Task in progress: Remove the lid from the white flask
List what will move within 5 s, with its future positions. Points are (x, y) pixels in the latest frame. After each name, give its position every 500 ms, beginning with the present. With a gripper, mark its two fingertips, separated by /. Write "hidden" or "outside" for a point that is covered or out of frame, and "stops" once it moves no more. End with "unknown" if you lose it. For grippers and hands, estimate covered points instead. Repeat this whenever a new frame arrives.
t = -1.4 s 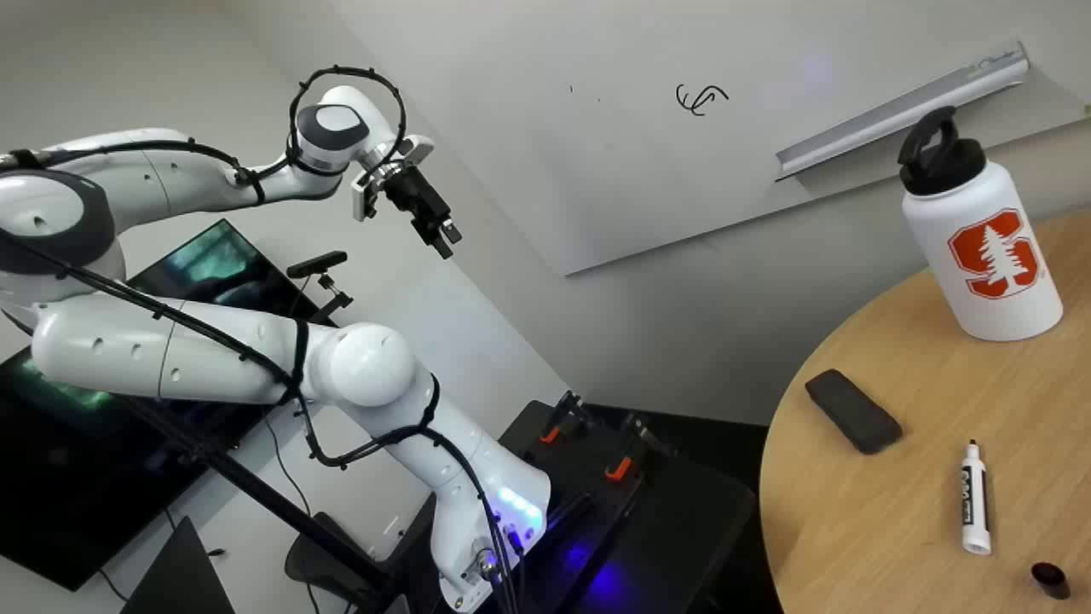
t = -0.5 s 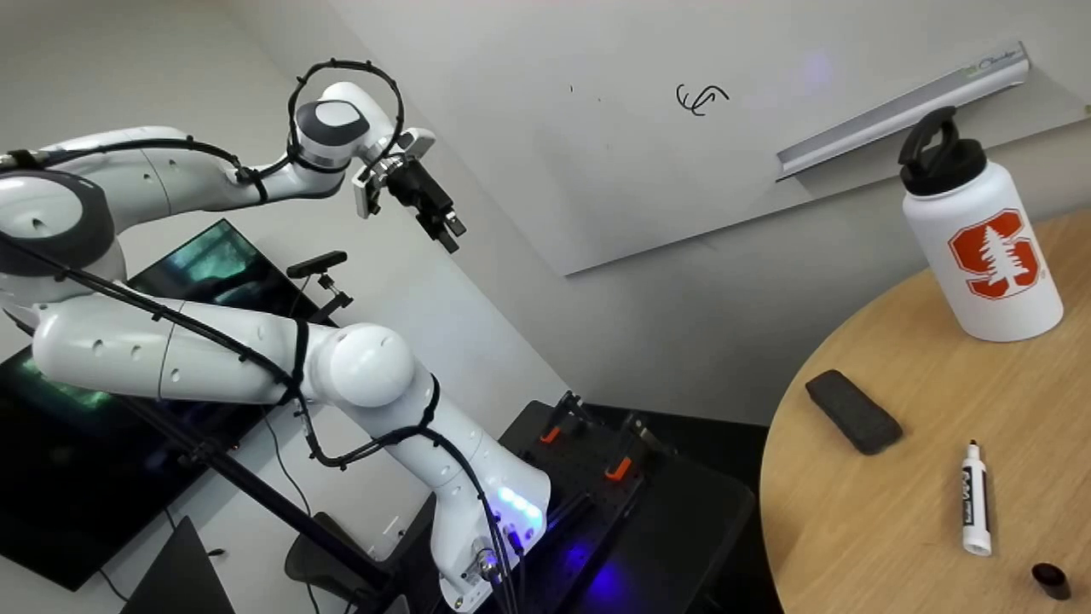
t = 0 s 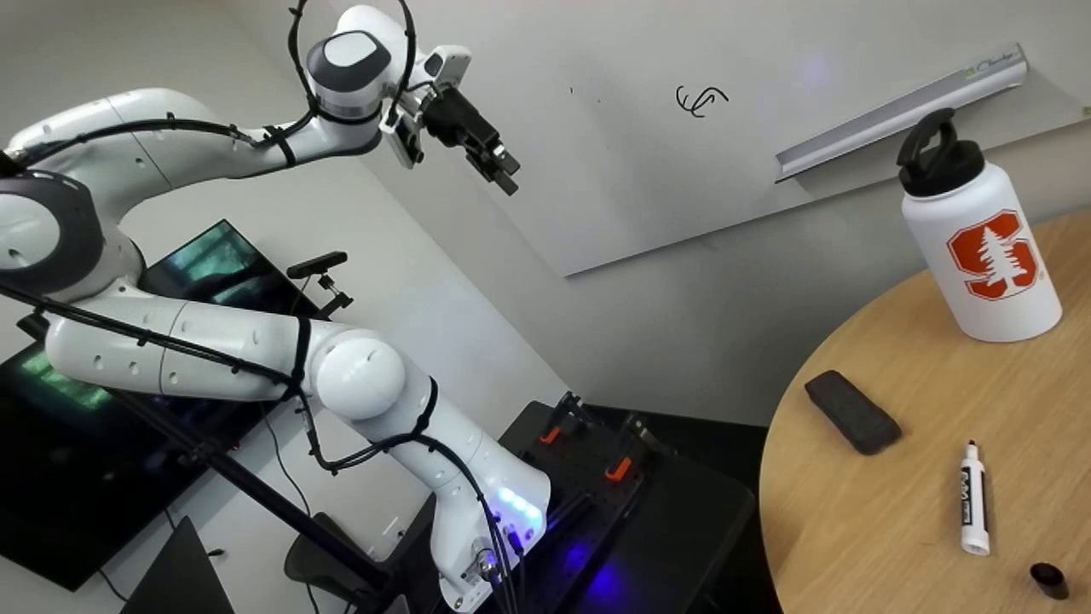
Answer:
gripper: (515, 172)/(513, 192) (553, 152)/(545, 175) (572, 138)/(563, 164) (672, 104)/(636, 135) (724, 86)/(677, 120) (795, 65)/(739, 107) (882, 88)/(814, 125) (901, 74)/(829, 115) (938, 81)/(853, 122) (945, 98)/(855, 134) (953, 111)/(868, 142)

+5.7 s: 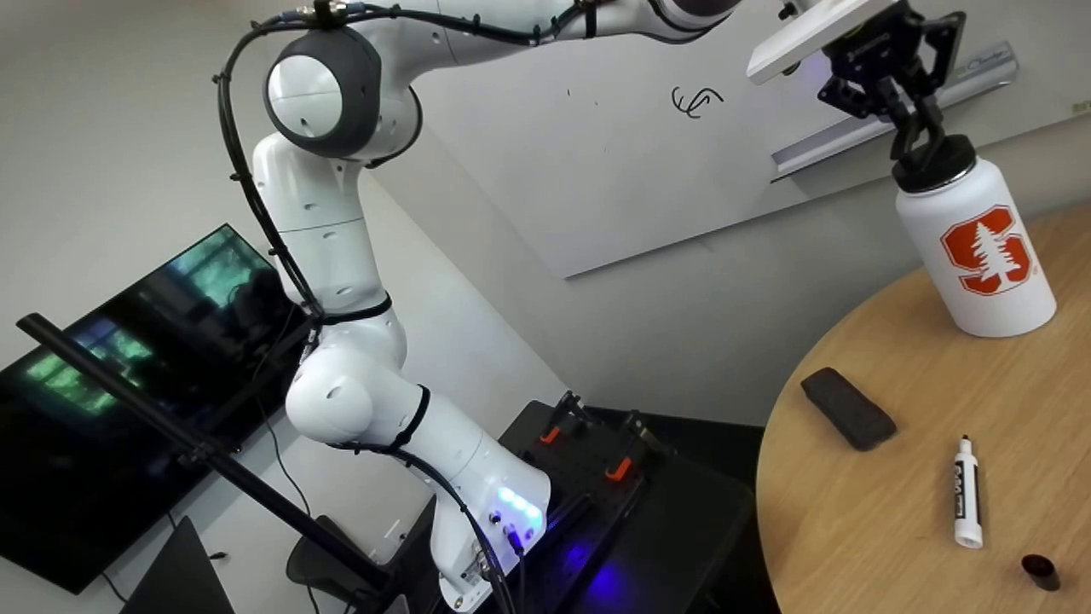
black flask lid: (931, 152) (954, 126) (949, 111) (941, 130) (940, 174) (943, 230) (973, 298) (1027, 378) (1058, 420) stops
white flask with red logo: (975, 249) (1004, 241) stops
gripper: (936, 124)/(915, 132) (961, 98)/(939, 108) (954, 82)/(932, 93) (946, 73)/(922, 83) (947, 198)/(923, 201) (952, 208)/(928, 211) (1015, 273)/(987, 275) (1049, 370)/(1019, 369) (1072, 390)/(1041, 391) outside/(1008, 379) (1063, 303)/(924, 319)

